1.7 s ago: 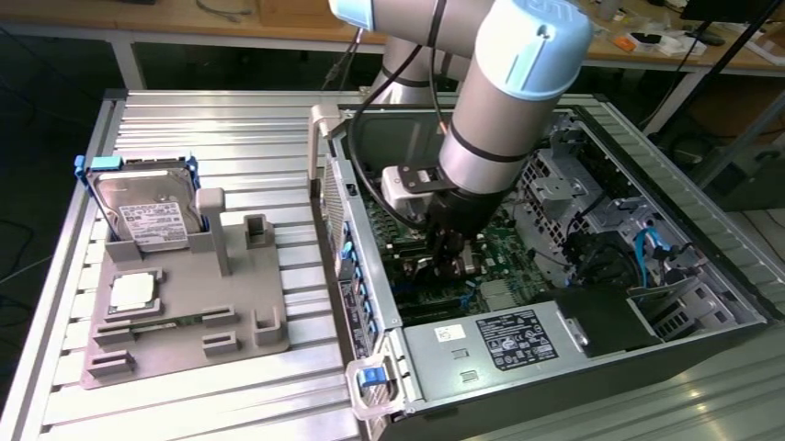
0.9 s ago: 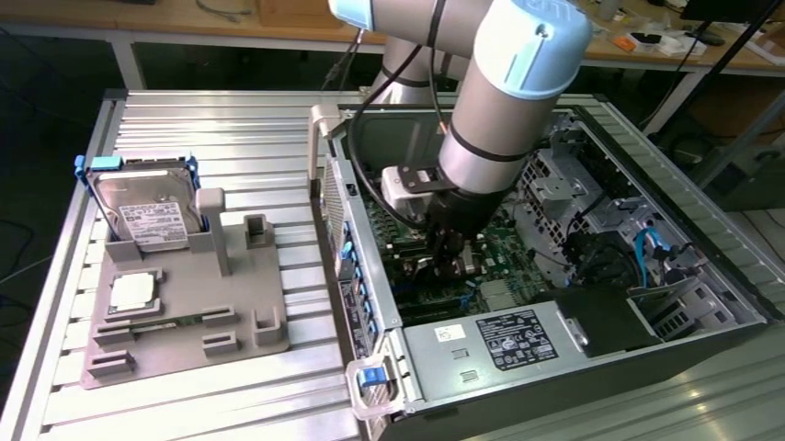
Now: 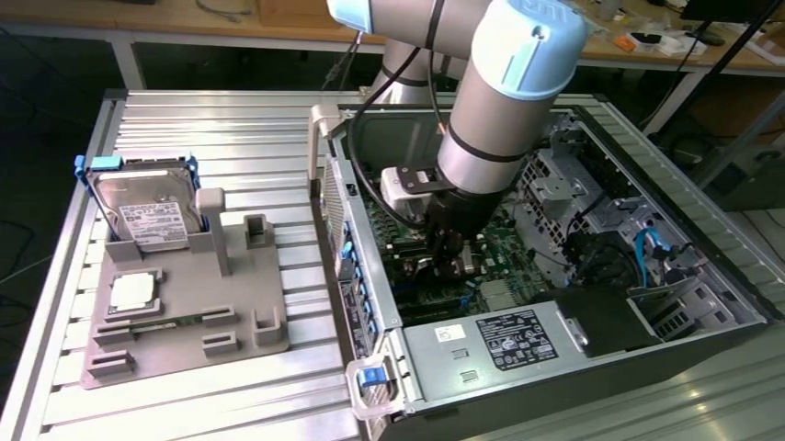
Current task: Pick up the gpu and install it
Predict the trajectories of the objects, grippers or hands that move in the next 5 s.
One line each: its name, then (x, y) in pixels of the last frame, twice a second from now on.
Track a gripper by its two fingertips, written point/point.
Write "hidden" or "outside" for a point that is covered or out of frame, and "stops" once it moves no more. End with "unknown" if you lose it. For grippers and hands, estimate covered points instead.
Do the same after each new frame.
gripper: (428, 268)/(432, 278) (428, 268)/(432, 278) (428, 267)/(432, 279) (427, 265)/(433, 280) (429, 263)/(434, 278) (431, 258)/(437, 273) (433, 255)/(438, 271) (434, 253)/(440, 269) (435, 252)/(441, 267) stops

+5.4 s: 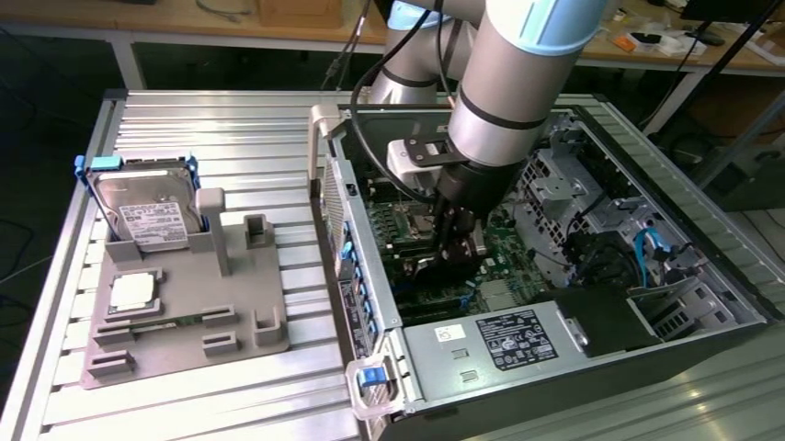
gripper: (437, 247)/(443, 262) (440, 253)/(441, 255) (440, 254)/(441, 255) (440, 254)/(441, 255) (440, 254)/(441, 255) (433, 255)/(433, 255) (420, 257)/(421, 257) (410, 258)/(411, 259) (403, 260)/(403, 260) stops

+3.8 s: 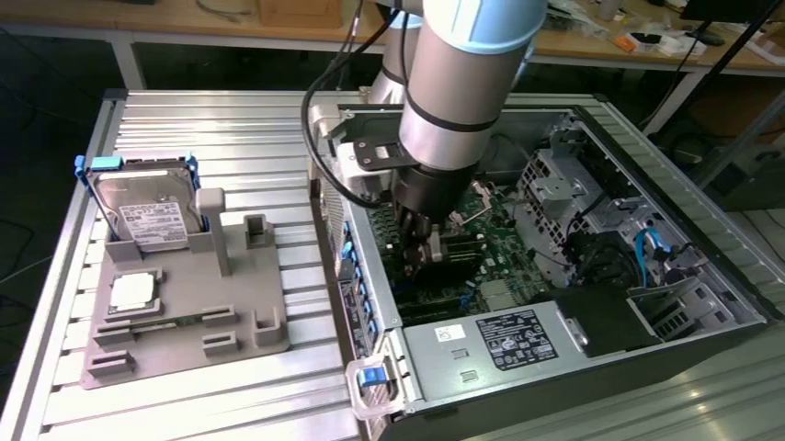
gripper: (406, 259)/(406, 260) (402, 261)/(402, 261) (401, 264)/(401, 264) (400, 264)/(401, 264) (401, 262)/(401, 262) (403, 256)/(403, 256) (400, 249)/(400, 249) (396, 248)/(396, 248) (391, 249)/(391, 249) stops

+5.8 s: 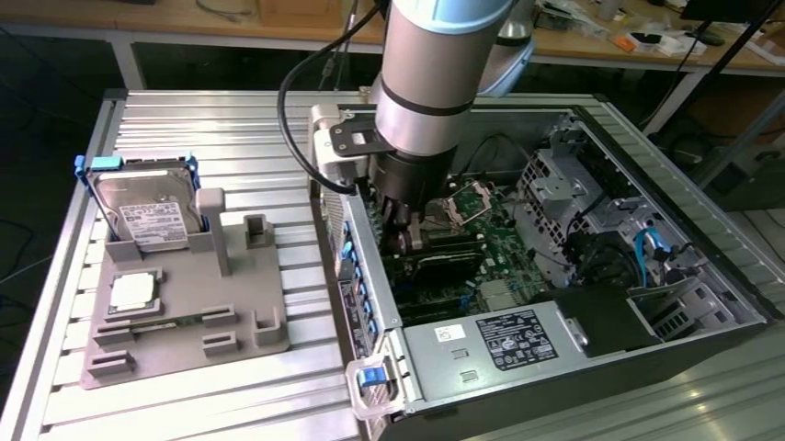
gripper: (390, 249)/(391, 249) (390, 248)/(390, 248) (379, 249)/(379, 249) (374, 249)/(374, 250) (374, 249)/(374, 250) (375, 249)/(375, 249) (377, 249)/(377, 249) stops

